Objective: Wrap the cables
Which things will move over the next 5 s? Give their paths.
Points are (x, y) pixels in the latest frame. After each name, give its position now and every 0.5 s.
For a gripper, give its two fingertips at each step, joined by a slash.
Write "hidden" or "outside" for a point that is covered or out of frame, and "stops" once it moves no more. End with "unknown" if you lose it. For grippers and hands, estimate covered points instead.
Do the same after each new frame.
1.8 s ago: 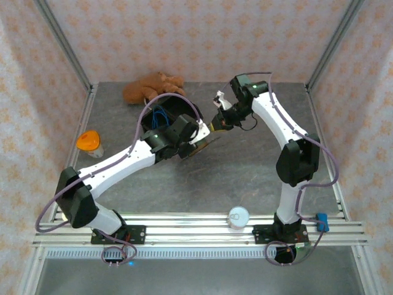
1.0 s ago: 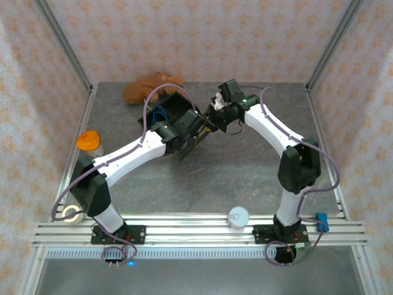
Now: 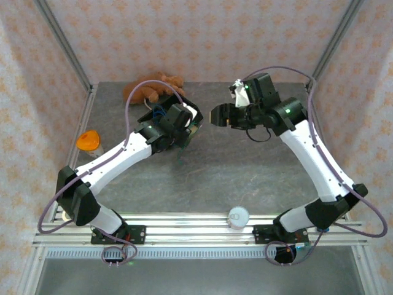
grey spool with green wire: (184, 133) (154, 129) (124, 125) (119, 127) (119, 128) (119, 128) (120, 128) (120, 127) (128, 127) (174, 142) (183, 135)
blue cable: (160, 120) (160, 121) (160, 121) (159, 121) (158, 118) (157, 116) (156, 116) (155, 109) (174, 104) (225, 114) (228, 119)
robot's left gripper: (179, 127)/(179, 128) (141, 111)/(142, 111) (104, 120)/(105, 120) (104, 128)/(105, 128) (106, 130)/(106, 129) (106, 130)/(107, 129) (107, 130)/(108, 129) (106, 129)/(107, 129) (116, 129)/(117, 129) (162, 137)/(163, 137) (177, 129)/(177, 130)
robot's right gripper: (211, 119)/(224, 121) (215, 120)/(236, 125) (185, 116)/(192, 117) (169, 129)/(175, 128) (167, 131)/(172, 130) (162, 127)/(168, 127) (162, 125)/(163, 125) (161, 112)/(161, 112) (182, 109)/(182, 109) (231, 124)/(231, 124) (235, 131)/(235, 131)

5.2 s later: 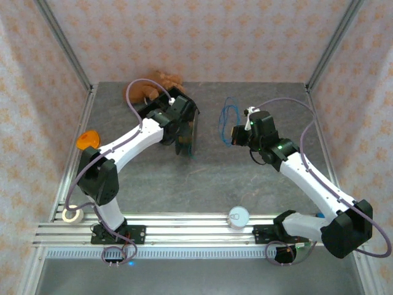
grey spool with green wire: (187, 133) (186, 133) (186, 136) (187, 136) (192, 130) (195, 126) (198, 122) (195, 126) (192, 129) (188, 133) (184, 138)
blue cable: (229, 120) (227, 121) (224, 123) (220, 124) (219, 125) (217, 127) (214, 129) (215, 126) (217, 124) (214, 124) (204, 130)
robot's left gripper: (176, 127)/(181, 127) (168, 122)/(181, 121) (161, 115)/(181, 115) (180, 137)/(192, 139) (183, 139)/(193, 141) (185, 136)/(196, 138) (197, 130)/(204, 132) (202, 132)/(202, 132) (194, 126)/(194, 126) (190, 123)/(190, 123) (192, 123)/(192, 123)
robot's right gripper: (235, 130)/(235, 130) (233, 131)/(233, 131) (231, 132)/(231, 132) (226, 133)/(226, 133) (226, 134)/(226, 134) (225, 135)/(225, 135) (222, 138)/(222, 138) (222, 138)/(222, 138) (229, 132)/(229, 132) (227, 129)/(233, 132) (224, 131)/(231, 135)

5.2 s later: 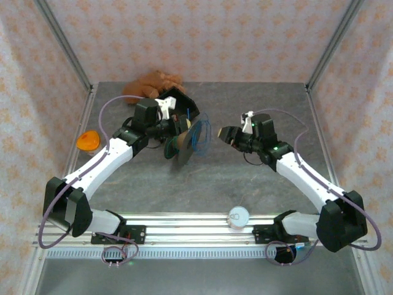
blue cable: (201, 132) (202, 131) (202, 127) (204, 127) (212, 125) (213, 124) (217, 123) (219, 123) (227, 131) (228, 135) (228, 134)
robot's left gripper: (189, 124)/(189, 124) (190, 120)/(190, 120) (191, 113)/(191, 113) (186, 105)/(186, 105) (174, 93)/(174, 93) (176, 94)/(176, 94) (196, 120)/(196, 120) (177, 120)/(177, 120) (161, 109)/(161, 109) (160, 118)/(178, 114) (201, 132)/(219, 153)
robot's right gripper: (219, 134)/(226, 138) (211, 145)/(215, 151) (204, 139)/(206, 145) (211, 142)/(211, 142) (225, 141)/(228, 143) (227, 139)/(227, 140) (225, 132)/(226, 132) (231, 133)/(231, 133) (239, 142)/(239, 142) (240, 147)/(240, 147) (239, 140)/(239, 140)

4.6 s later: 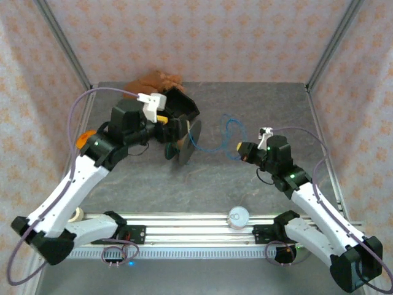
grey spool with green wire: (183, 139) (183, 139) (183, 139) (183, 139) (183, 139) (183, 139) (183, 139) (187, 133) (192, 125) (193, 122) (193, 122)
blue cable: (228, 136) (228, 134) (229, 135) (229, 135) (232, 135) (235, 129) (232, 128) (219, 132) (221, 120) (221, 113) (221, 109)
robot's left gripper: (166, 119)/(186, 123) (208, 136)/(222, 155) (214, 137)/(214, 137) (204, 120)/(214, 128) (223, 146)/(224, 146) (192, 124)/(192, 124) (182, 117)/(182, 117) (180, 115)/(182, 116) (170, 113)/(190, 123) (162, 104)/(185, 112) (167, 104)/(187, 111)
robot's right gripper: (239, 146)/(239, 146) (239, 140)/(239, 140) (240, 141)/(240, 141) (242, 142)/(242, 142) (243, 141)/(243, 141) (250, 139)/(250, 139) (250, 140)/(250, 140) (233, 141)/(233, 141) (233, 134)/(233, 134) (234, 124)/(234, 124) (234, 121)/(234, 121)

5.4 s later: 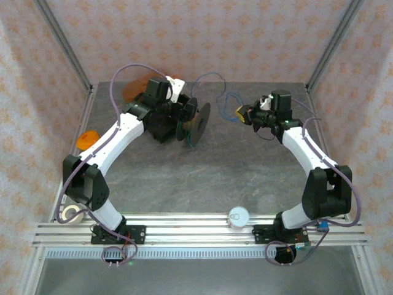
grey spool with green wire: (193, 122) (191, 125) (188, 130) (185, 135) (182, 140) stops
blue cable: (222, 98) (220, 96) (221, 107) (222, 115) (222, 123) (214, 127) (212, 129) stops
robot's left gripper: (172, 101)/(192, 109) (168, 96)/(189, 102) (165, 100)/(186, 105) (168, 125)/(178, 127) (167, 124)/(178, 126) (162, 122)/(179, 125) (164, 124)/(179, 127) (166, 125)/(179, 128) (169, 124)/(179, 126) (171, 123)/(179, 126) (175, 124)/(176, 124)
robot's right gripper: (236, 113)/(236, 113) (234, 111)/(234, 112) (236, 122)/(236, 122) (237, 131)/(237, 131) (237, 139)/(237, 139) (229, 141)/(229, 142) (228, 143)/(228, 143) (227, 144)/(227, 144) stops

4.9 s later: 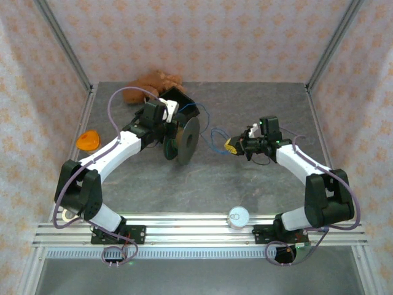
grey spool with green wire: (181, 138) (177, 134) (163, 123) (164, 121) (169, 122) (175, 143) (173, 149) stops
blue cable: (210, 130) (219, 122) (225, 125) (233, 122) (242, 117) (237, 102) (227, 111) (219, 123) (215, 132) (210, 144) (209, 144)
robot's left gripper: (175, 124)/(176, 124) (169, 120)/(170, 120) (150, 109)/(151, 109) (135, 94)/(136, 94) (147, 102)/(148, 102) (169, 130)/(170, 130) (165, 125)/(173, 127) (149, 122)/(173, 126) (138, 127)/(161, 126) (142, 131)/(164, 130) (142, 132)/(164, 131)
robot's right gripper: (225, 146)/(226, 146) (245, 131)/(245, 131) (252, 136)/(252, 136) (252, 143)/(252, 143) (259, 130)/(259, 130) (263, 114)/(263, 114) (250, 128)/(250, 128) (243, 142)/(243, 142) (238, 157)/(238, 157) (236, 162)/(236, 162) (236, 165)/(236, 165)

